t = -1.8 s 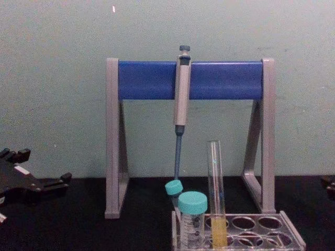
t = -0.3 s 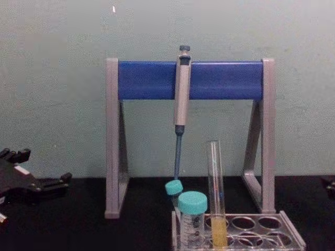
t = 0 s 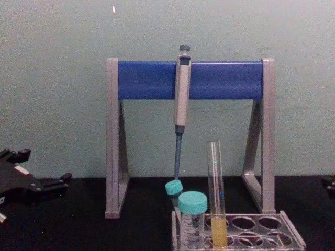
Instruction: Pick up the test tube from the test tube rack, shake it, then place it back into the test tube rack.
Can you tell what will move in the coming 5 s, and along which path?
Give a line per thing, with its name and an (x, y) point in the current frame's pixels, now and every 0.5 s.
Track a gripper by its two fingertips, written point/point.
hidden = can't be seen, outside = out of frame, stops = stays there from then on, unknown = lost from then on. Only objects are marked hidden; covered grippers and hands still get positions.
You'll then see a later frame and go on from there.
robot's right gripper: (326, 180)/outside (326, 180)/outside (327, 180)/outside (326, 192)/outside (289, 199)/(326, 178) (234, 191)/(267, 172) (214, 178)/(247, 166) (200, 181)/(233, 168) (198, 186)/(231, 170) (198, 186)/(230, 170) (205, 182)/(223, 173)

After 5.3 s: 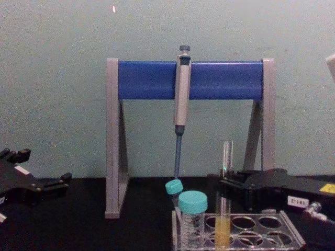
glass test tube with yellow liquid: (224, 199) (225, 198) (225, 191) (229, 168) (235, 139) (241, 114) (247, 113) (264, 121) (234, 112) (250, 109) (265, 121)
robot's right gripper: (210, 179)/(221, 174) (212, 179)/(220, 175) (210, 166)/(219, 161) (211, 160)/(219, 155) (219, 116)/(228, 113) (230, 85)/(239, 83) (237, 83)/(246, 81) (252, 94)/(261, 91) (221, 81)/(230, 79) (241, 78)/(250, 76) (254, 95)/(263, 93)

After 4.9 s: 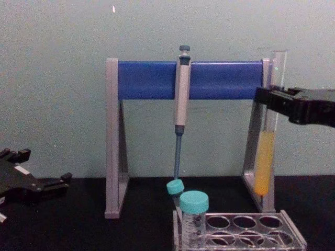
glass test tube with yellow liquid: (270, 123) (236, 112) (251, 117) (266, 122) (257, 125) (242, 126) (243, 124) (244, 124) (243, 127) (239, 141) (234, 158)
robot's right gripper: (259, 92)/(268, 90) (227, 83)/(236, 82) (233, 86)/(242, 85) (253, 91)/(262, 89) (256, 115)/(266, 113) (222, 104)/(231, 102) (233, 96)/(242, 95) (234, 96)/(243, 94) (233, 95)/(242, 93) (227, 113)/(235, 109) (221, 129)/(229, 125)

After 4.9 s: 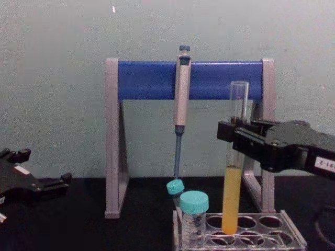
glass test tube with yellow liquid: (234, 157) (230, 162) (225, 175) (222, 187) (221, 193) (221, 197) (221, 199) (224, 199) stops
robot's right gripper: (221, 127)/(230, 122) (218, 131)/(227, 126) (213, 144)/(222, 140) (209, 161)/(217, 157) (208, 173)/(216, 169) (208, 181)/(216, 177) (208, 182)/(217, 178) (200, 186)/(221, 174) (194, 190)/(228, 171) (197, 166)/(231, 148) (259, 84)/(299, 72)

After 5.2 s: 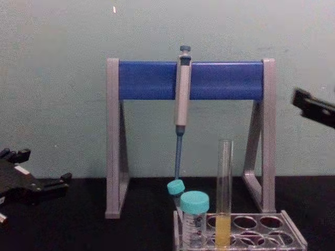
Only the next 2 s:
robot's right gripper: (299, 97)/outside (322, 206)/outside (314, 242)/outside stops

